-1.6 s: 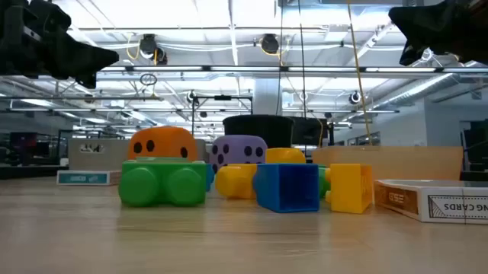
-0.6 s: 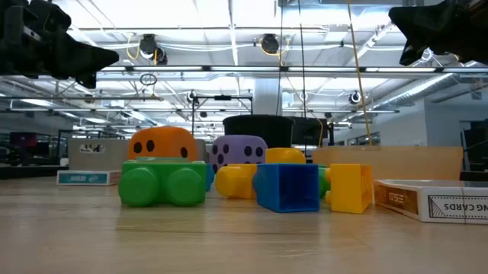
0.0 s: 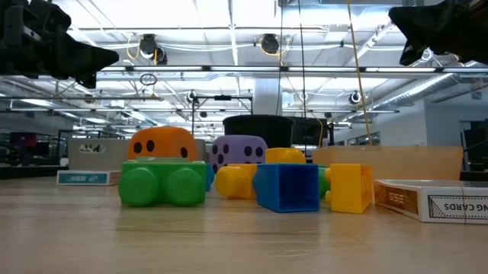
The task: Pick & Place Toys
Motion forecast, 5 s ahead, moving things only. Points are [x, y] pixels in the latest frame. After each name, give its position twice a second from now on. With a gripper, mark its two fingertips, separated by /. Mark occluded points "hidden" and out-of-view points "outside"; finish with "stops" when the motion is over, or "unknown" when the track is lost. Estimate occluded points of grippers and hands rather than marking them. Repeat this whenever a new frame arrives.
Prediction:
robot's left gripper: [120, 58]/[118, 56] [120, 58]/[118, 56] [120, 58]/[118, 56] [121, 58]/[119, 56] outside outside [193, 12]/[193, 8] [205, 27]/[205, 23] [203, 49]/[204, 30] stops
robot's right gripper: [389, 16]/[389, 16] [390, 10]/[390, 11] [368, 3]/[368, 4] [333, 7]/[333, 7] [319, 17]/[319, 18] [317, 1]/[317, 2] [302, 5]/[302, 6] [302, 5]/[302, 5] outside [338, 22]/[335, 47] [478, 77]/[461, 95]

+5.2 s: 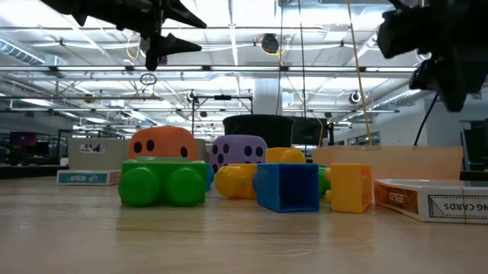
green toy block: hidden hidden hidden hidden hidden hidden hidden [428, 128] [349, 72] [282, 25] [267, 15]
robot's left gripper: [204, 48]/[208, 26] [202, 40]/[207, 16] [209, 49]/[216, 24] [225, 35]/[230, 7] [225, 33]/[230, 5] [225, 33]/[230, 5] [225, 34]/[230, 6] [225, 34]/[230, 6] [228, 26]/outside outside [236, 14]/outside
robot's right gripper: [477, 98]/[460, 114] outside outside outside outside outside outside outside/[470, 170] [347, 78]/[332, 83] [277, 19]/[272, 30] [268, 23]/[265, 28]

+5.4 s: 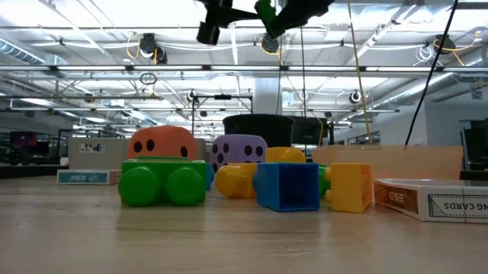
green toy block: [269, 18] [269, 22] [269, 23] [268, 25] [268, 27] [269, 25] [270, 23] [271, 21] [247, 37] [221, 58] [193, 96]
robot's left gripper: [265, 16]/outside [261, 29]/[270, 4] [261, 25]/[267, 10] [262, 24]/outside [262, 25]/[266, 14] [263, 21]/[267, 9] [266, 15]/[268, 3] [264, 17]/[267, 6] [256, 29]/[258, 19] [213, 56]/[217, 49] [189, 89]/[193, 84]
robot's right gripper: [271, 29]/[269, 33] [271, 31]/[269, 34] [272, 34]/[270, 37] [271, 33]/[269, 36] [271, 34]/[269, 36] [277, 16]/[275, 19] [280, 8]/[278, 11] [275, 16]/[275, 17] [279, 16]/[282, 17] [286, 25]/[288, 27] [279, 49]/[282, 49]

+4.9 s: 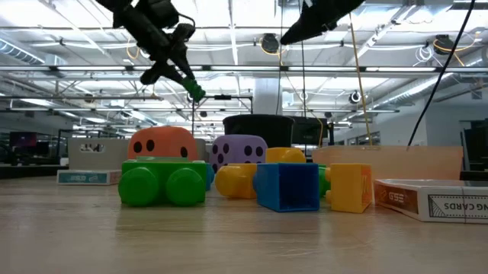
green toy block: [194, 90] [189, 121] [201, 126] [205, 131] [204, 135] [205, 138] [206, 150] hidden hidden hidden hidden
robot's left gripper: [190, 85]/[195, 80] [187, 116]/[191, 113] [200, 121]/[203, 119] [203, 127]/[204, 126] [202, 132]/[202, 132] [204, 136]/[203, 135] [203, 147]/[202, 147] [206, 148]/[205, 148] [195, 142]/[196, 142] [202, 85]/[205, 79] [182, 56]/[186, 49]
robot's right gripper: [281, 44]/[284, 45] [274, 44]/[281, 50] [290, 53]/[296, 56] [306, 76]/[311, 78] [310, 83]/[314, 85] [315, 92]/[318, 93] [315, 93]/[318, 94] [315, 93]/[318, 94] [314, 93]/[318, 94] [306, 86]/[309, 89] [304, 84]/[306, 87]

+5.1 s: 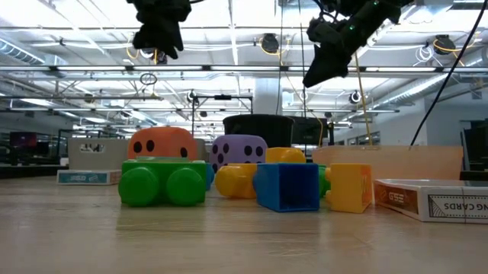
orange foam die: [162, 155] [163, 158] [163, 158] [163, 158] [163, 158] [167, 156] [174, 155] [178, 157] [172, 156] [166, 131] [162, 104]
yellow toy block: [285, 167] [285, 167] [285, 167] [285, 167] [285, 167] [285, 167] [289, 166] [294, 166] stops
robot's left gripper: [178, 59]/[183, 51] [165, 85]/[173, 79] [155, 99]/[166, 92] [135, 125]/[159, 110] [143, 142]/[171, 124] [150, 155]/[178, 135] [155, 162]/[182, 141] [153, 171]/[179, 149] [157, 162]/[174, 144] [157, 130]/[170, 112] [155, 100]/[165, 85]

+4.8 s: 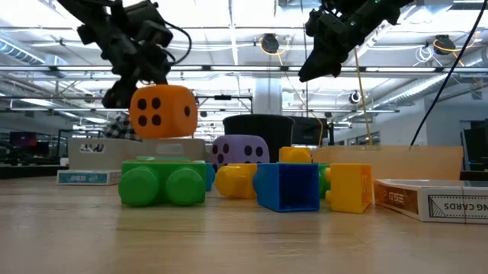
orange foam die: [163, 112] [156, 92] [134, 85] [125, 109] [121, 117] [118, 125] [119, 135] [120, 145] [122, 150] stops
robot's left gripper: [157, 112]/[168, 94] [148, 86]/[156, 74] [120, 74]/[131, 68] [118, 100]/[130, 97] [116, 106]/[128, 105] [115, 110]/[126, 111] [117, 121]/[127, 123] [118, 131]/[128, 134] [122, 136]/[132, 138] [124, 136]/[134, 139] [121, 136]/[138, 139]

